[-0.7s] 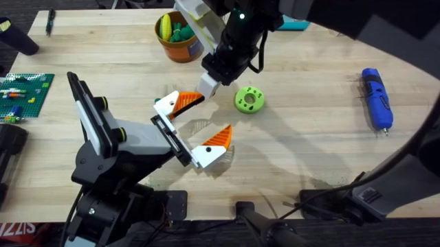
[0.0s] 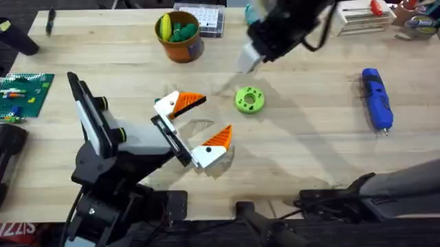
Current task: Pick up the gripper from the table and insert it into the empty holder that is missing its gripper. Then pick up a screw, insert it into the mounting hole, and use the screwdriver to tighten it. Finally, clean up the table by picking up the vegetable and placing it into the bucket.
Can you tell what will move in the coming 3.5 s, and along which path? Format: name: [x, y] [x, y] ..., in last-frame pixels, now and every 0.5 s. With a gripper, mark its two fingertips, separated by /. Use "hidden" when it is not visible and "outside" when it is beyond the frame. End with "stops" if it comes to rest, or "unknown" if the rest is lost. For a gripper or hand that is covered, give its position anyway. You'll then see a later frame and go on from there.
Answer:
right gripper: [246, 74]/[242, 71] [247, 91]/[243, 87] [248, 108]/[244, 104] [249, 115]/[245, 111] stops

